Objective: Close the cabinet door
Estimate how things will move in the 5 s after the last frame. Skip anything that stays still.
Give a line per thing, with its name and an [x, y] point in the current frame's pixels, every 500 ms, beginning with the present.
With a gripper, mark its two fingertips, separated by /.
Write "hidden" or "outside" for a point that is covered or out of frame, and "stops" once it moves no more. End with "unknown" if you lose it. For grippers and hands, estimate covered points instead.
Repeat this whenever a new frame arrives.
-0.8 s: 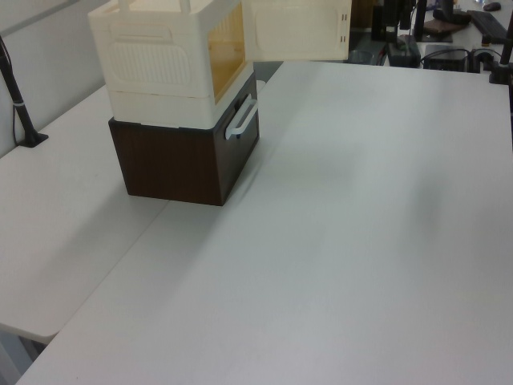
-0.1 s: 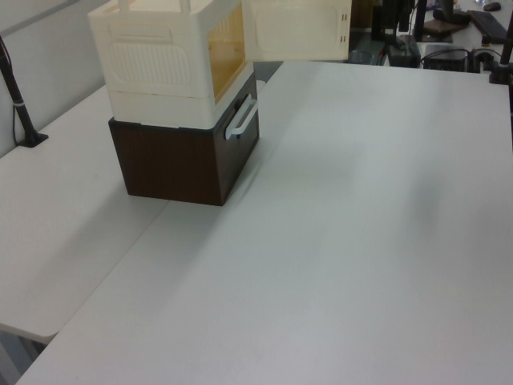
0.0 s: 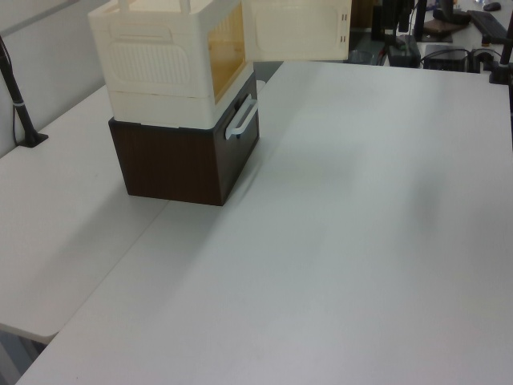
cream cabinet door with orange handle: [297, 28] [297, 28] [297, 28] [297, 28] [297, 28] [297, 28] [297, 28] [297, 30] [291, 37] [266, 45] [235, 50]
gripper: [404, 33]/[391, 46] [404, 33]/[391, 46] [403, 34]/[391, 46] [394, 44]/[392, 46] [371, 21]/[370, 21] outside outside [327, 7]/[326, 7] [307, 18]/[306, 17] [287, 38]/[285, 38] [269, 56]/[267, 55]

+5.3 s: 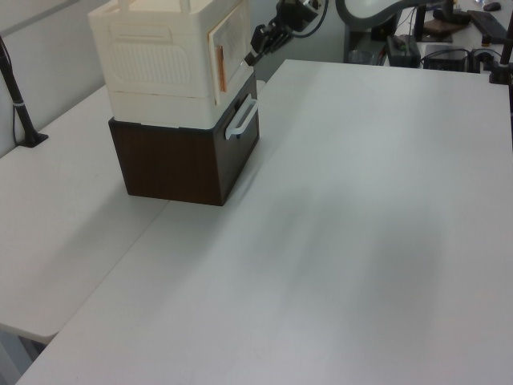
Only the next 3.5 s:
gripper: [249, 63]/[247, 63] [233, 62]/[230, 62] [221, 61]/[218, 61] [218, 59]/[215, 59] [260, 69]/[255, 71] [338, 78]/[334, 81] [394, 52]/[386, 63] [405, 43]/[394, 57]

